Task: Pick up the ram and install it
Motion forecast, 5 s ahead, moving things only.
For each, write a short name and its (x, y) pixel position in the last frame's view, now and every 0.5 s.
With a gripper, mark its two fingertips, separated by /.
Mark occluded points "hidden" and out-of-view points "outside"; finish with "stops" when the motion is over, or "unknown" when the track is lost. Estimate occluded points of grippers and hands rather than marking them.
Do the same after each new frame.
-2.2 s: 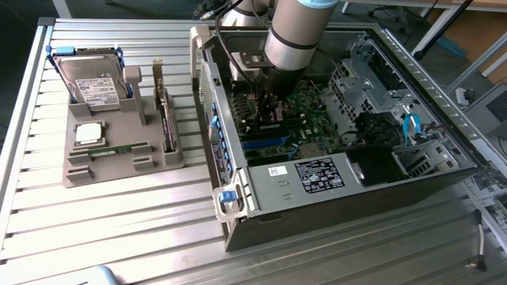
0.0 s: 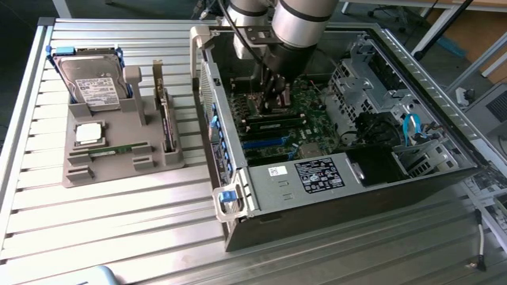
black robot gripper: (260, 112)/(264, 112) (262, 106)/(266, 107) (264, 100)/(268, 101) (265, 94)/(269, 95) (268, 89)/(272, 89) (269, 85)/(273, 85) (273, 85)/(277, 85) (279, 85)/(283, 85) (288, 84)/(292, 85) (294, 84)/(298, 85) (298, 84)/(302, 85)

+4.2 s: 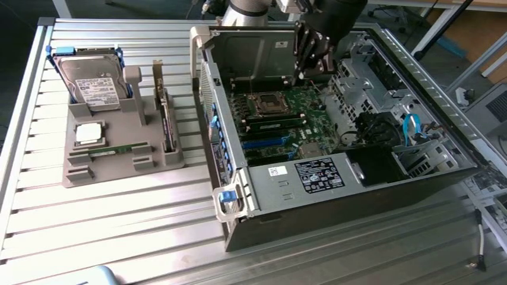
black robot gripper: (292, 84)/(295, 85) (296, 84)/(300, 85) (300, 84)/(304, 85) stops

